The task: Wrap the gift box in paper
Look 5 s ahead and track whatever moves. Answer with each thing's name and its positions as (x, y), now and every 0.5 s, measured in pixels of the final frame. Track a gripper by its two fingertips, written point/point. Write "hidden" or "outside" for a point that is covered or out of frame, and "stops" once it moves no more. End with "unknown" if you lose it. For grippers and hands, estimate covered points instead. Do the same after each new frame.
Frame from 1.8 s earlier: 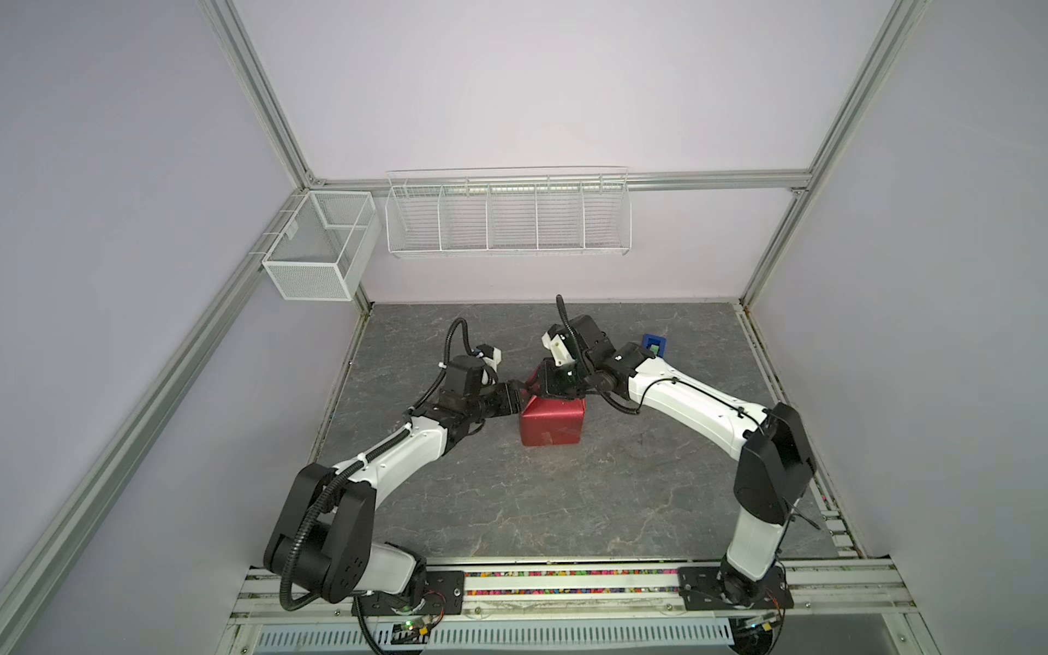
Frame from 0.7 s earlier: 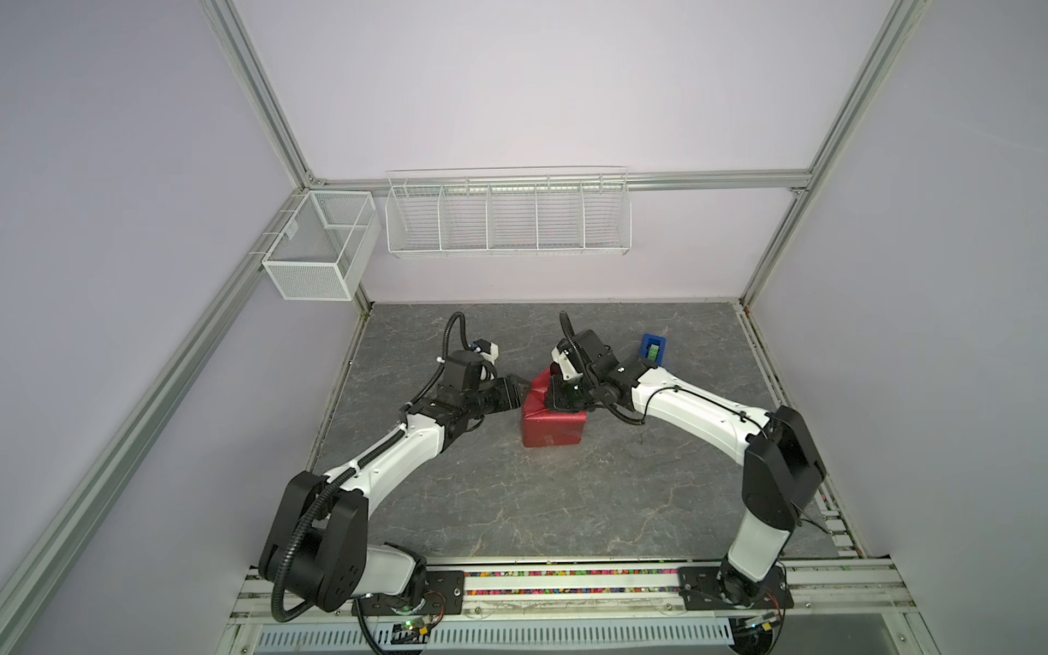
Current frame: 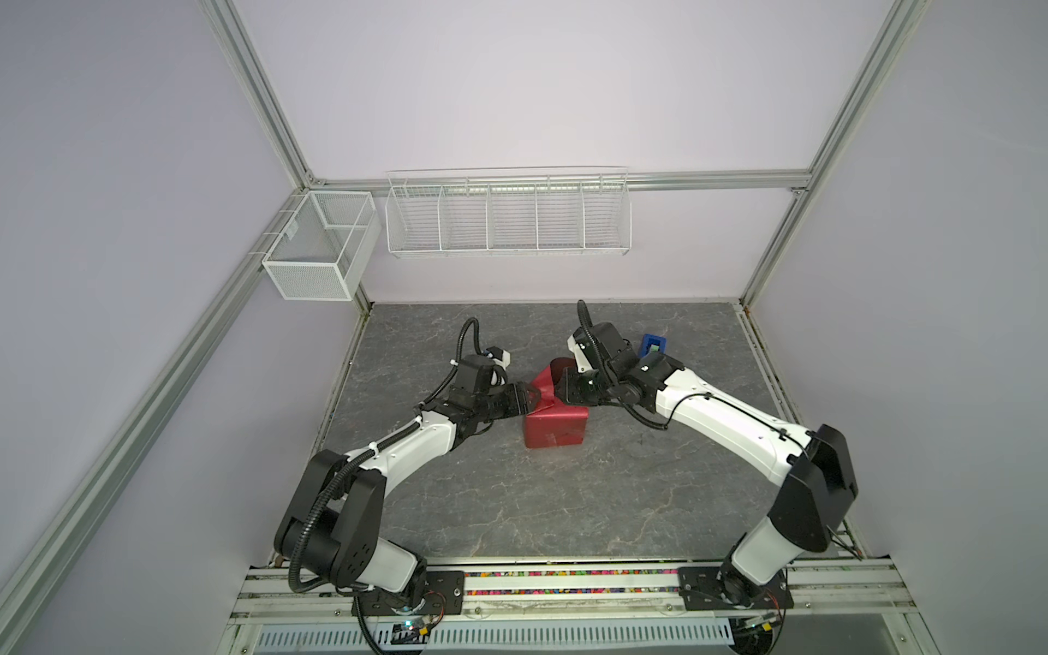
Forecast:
right gripper: (555, 395)/(557, 398) (540, 395)/(544, 398) (542, 400)/(545, 403) (549, 403)/(552, 406) (549, 414)/(552, 418) (549, 414)/(552, 418) (555, 406)/(558, 409) (567, 401)/(569, 405) (579, 395)/(580, 400) stops

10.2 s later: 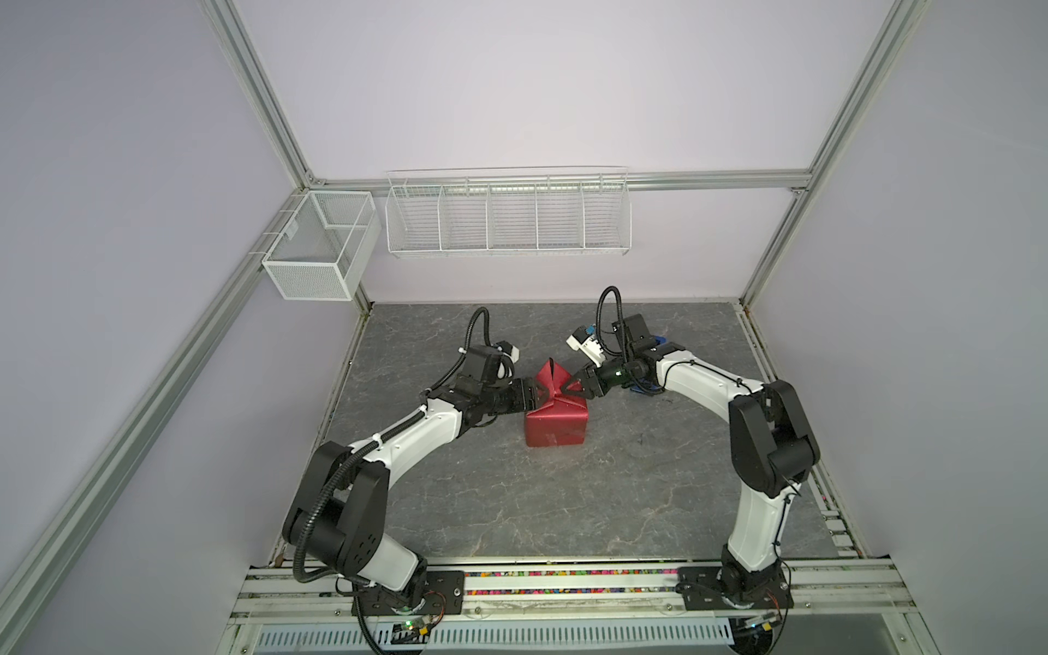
right gripper: (562, 388)/(563, 391) (560, 385)/(561, 389) (556, 377)/(558, 380) (553, 368)/(554, 371) (550, 362)/(552, 365) (549, 360)/(551, 363) (550, 359)/(552, 362) (562, 362)/(564, 365) (574, 365)/(576, 368) (558, 387)/(559, 390) (557, 402)/(558, 405)

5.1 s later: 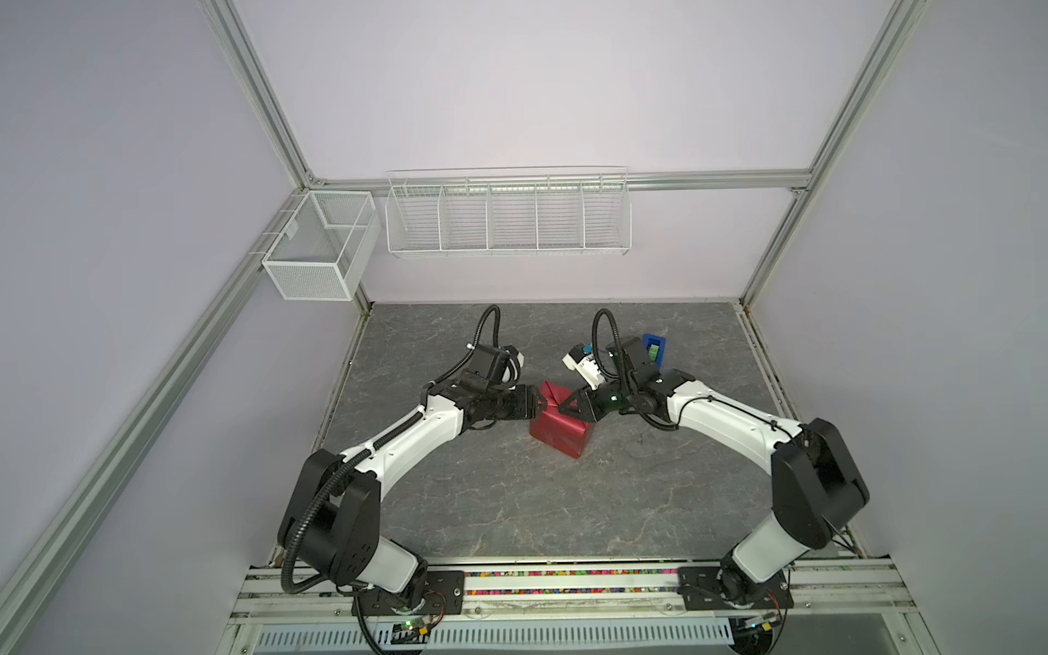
right gripper: (557, 406)/(558, 409) (555, 410)/(557, 413) (555, 411)/(557, 414) (554, 425)/(556, 428) (552, 454)/(553, 457) (571, 436)/(572, 440) (586, 418)/(588, 421) (588, 402)/(589, 405) (581, 394)/(590, 401) (567, 398)/(590, 412) (568, 396)/(584, 407)

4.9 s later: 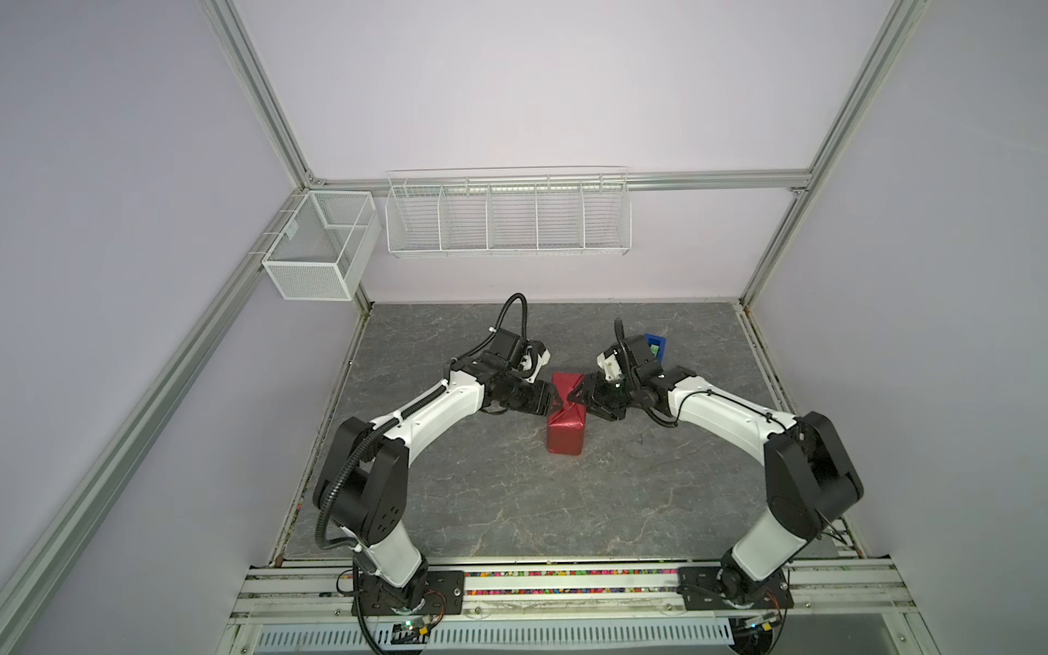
red paper-wrapped gift box: (567, 414) (558, 411) (535, 421) stops
left gripper: (562, 406)/(562, 403) (557, 401)/(557, 398) (540, 403)/(540, 400) (542, 401)/(542, 398) (539, 400)/(539, 396) (538, 400)/(538, 396) (534, 401)/(534, 398) stops
right gripper: (568, 396)/(585, 408) (565, 393)/(580, 404) (544, 403)/(558, 411) (545, 404)/(560, 411) (544, 400)/(555, 408) (544, 403)/(553, 409) (544, 403)/(553, 409) (549, 394)/(559, 402) (555, 384)/(567, 392) (625, 355)/(635, 366) (653, 357)/(657, 366)

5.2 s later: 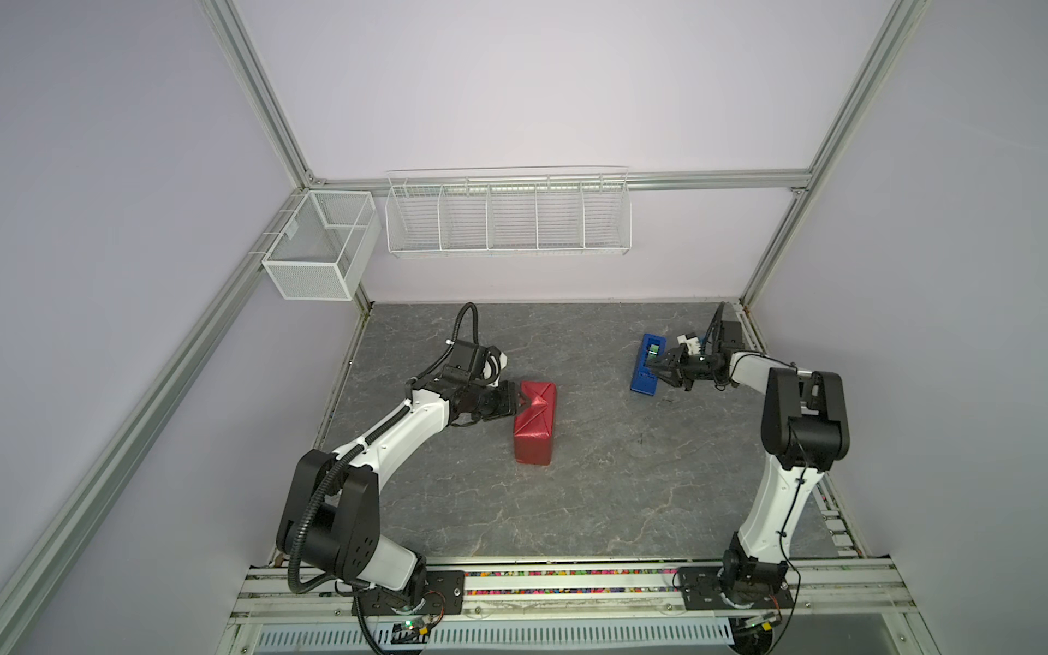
red paper-wrapped gift box: (534, 422) (534, 422) (534, 422) (534, 422) (534, 422) (538, 422) (551, 428) (563, 437) stops
piece of clear tape: (649, 367) (647, 370) (646, 373) (645, 379) (645, 398) (637, 400) (605, 397) (568, 416) stops
left gripper: (530, 403)/(530, 400) (530, 403)/(530, 400) (530, 403)/(530, 400) (530, 403)/(530, 400) (530, 403)/(530, 400) (535, 404)/(535, 400) (549, 409)/(549, 406) (562, 418)/(562, 414) (562, 418)/(562, 414) (562, 418)/(562, 414) (560, 402)/(560, 399)
right gripper: (647, 365)/(650, 372) (645, 370)/(648, 376) (643, 376)/(645, 380) (642, 383)/(644, 387) (643, 401)/(645, 404) (636, 400)/(637, 404) (604, 397)/(606, 401) (568, 417)/(570, 420) (568, 420)/(571, 422) (567, 422)/(578, 424) (568, 422)/(583, 426)

